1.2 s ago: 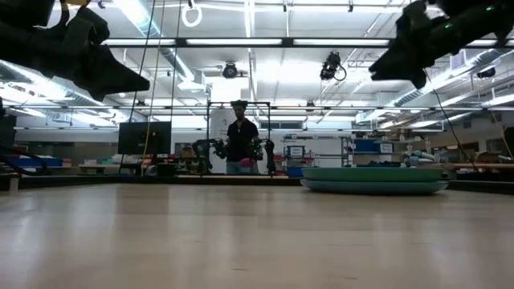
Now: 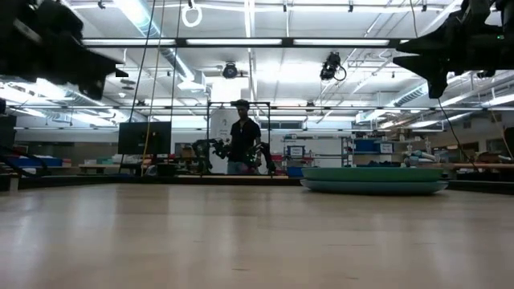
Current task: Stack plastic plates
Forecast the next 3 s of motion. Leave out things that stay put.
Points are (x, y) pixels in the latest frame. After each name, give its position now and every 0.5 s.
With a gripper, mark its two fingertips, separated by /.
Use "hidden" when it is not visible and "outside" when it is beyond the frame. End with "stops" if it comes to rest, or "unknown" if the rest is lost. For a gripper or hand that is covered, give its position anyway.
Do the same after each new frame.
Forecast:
robot's left gripper: (125, 72)/(124, 72) (116, 56)/(114, 54) stops

